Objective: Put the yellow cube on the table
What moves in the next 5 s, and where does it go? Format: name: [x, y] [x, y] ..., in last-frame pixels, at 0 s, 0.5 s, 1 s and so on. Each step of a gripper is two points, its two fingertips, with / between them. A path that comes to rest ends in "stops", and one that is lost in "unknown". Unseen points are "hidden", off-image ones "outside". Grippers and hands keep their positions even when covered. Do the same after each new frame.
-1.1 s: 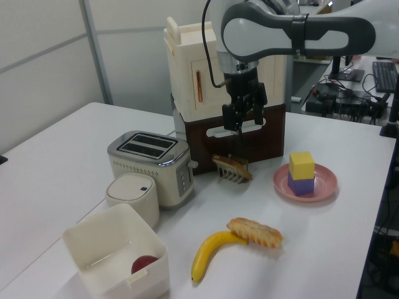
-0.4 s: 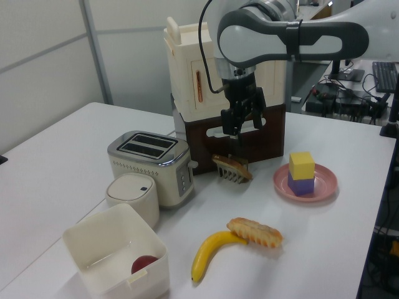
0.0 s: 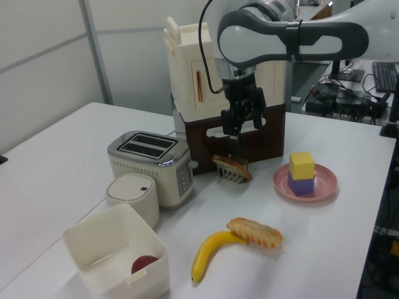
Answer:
yellow cube: [302, 165] [302, 165] [302, 165] [302, 165] [302, 165] [302, 165] [302, 165] [302, 165] [301, 164] [292, 163] [259, 185]
gripper: [258, 129]/[240, 146] [258, 135]/[240, 152] [254, 143]/[236, 160] [252, 156]/[235, 174] [250, 168]/[233, 186] [257, 151]/[244, 168] [289, 132]/[285, 146] [305, 144]/[305, 158] [304, 158]/[306, 174] [298, 154]/[298, 164] [261, 182]/[256, 196]

